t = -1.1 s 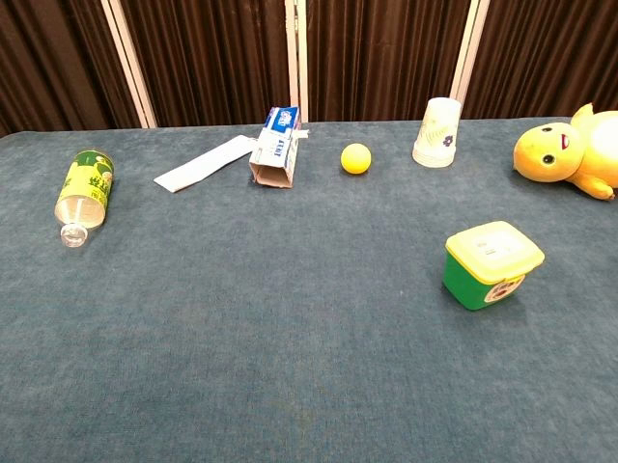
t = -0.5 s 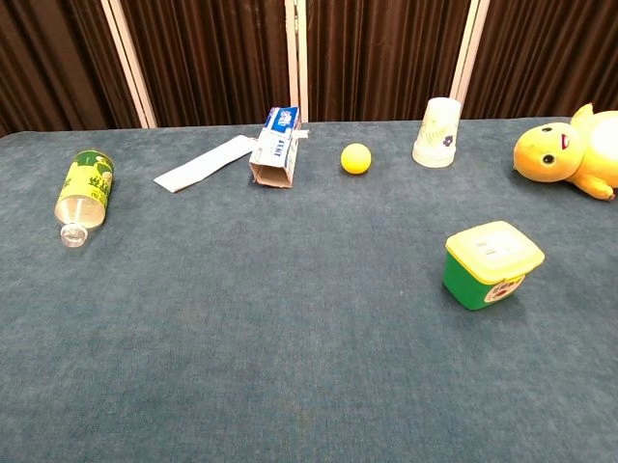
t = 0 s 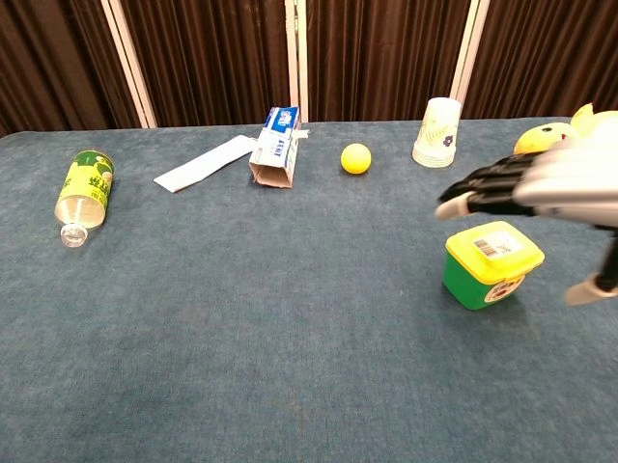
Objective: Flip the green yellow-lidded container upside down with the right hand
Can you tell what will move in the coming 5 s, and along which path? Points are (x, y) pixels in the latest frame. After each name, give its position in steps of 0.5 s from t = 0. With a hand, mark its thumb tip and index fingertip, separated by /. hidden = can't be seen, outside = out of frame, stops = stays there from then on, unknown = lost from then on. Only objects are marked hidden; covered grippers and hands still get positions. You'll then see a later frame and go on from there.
green container with yellow lid: (491, 264) (491, 264) (488, 257) (471, 229) (483, 233) (496, 263) (525, 273) (531, 274) (531, 274) (530, 272) (526, 267)
right robot hand: (568, 298)/(437, 214) (500, 297)/(394, 233) (475, 288)/(422, 255) (457, 240)/(420, 204) (478, 232)/(455, 196) (497, 264)/(454, 201) (585, 273)/(516, 188) (608, 285)/(508, 197) (576, 305)/(454, 231) (545, 312)/(445, 258) (533, 302)/(475, 274)

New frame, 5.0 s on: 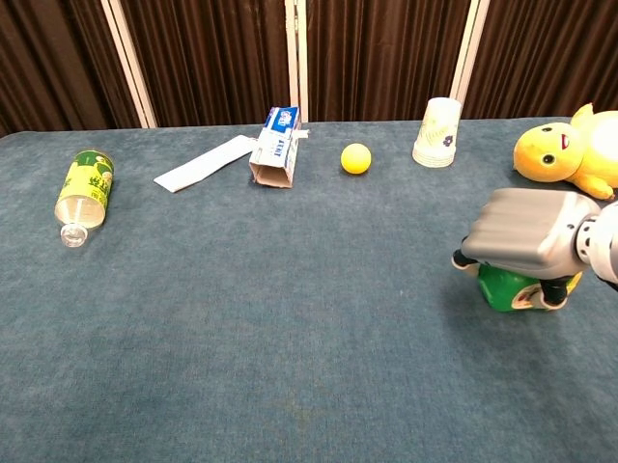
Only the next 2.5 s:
green container with yellow lid: (526, 267) (491, 256) (493, 241) (501, 279) (493, 296) (493, 296)
right robot hand: (533, 302)/(475, 274) (486, 283)/(437, 243) (485, 256)/(450, 206) (515, 287)/(469, 216) (538, 294)/(478, 193) outside

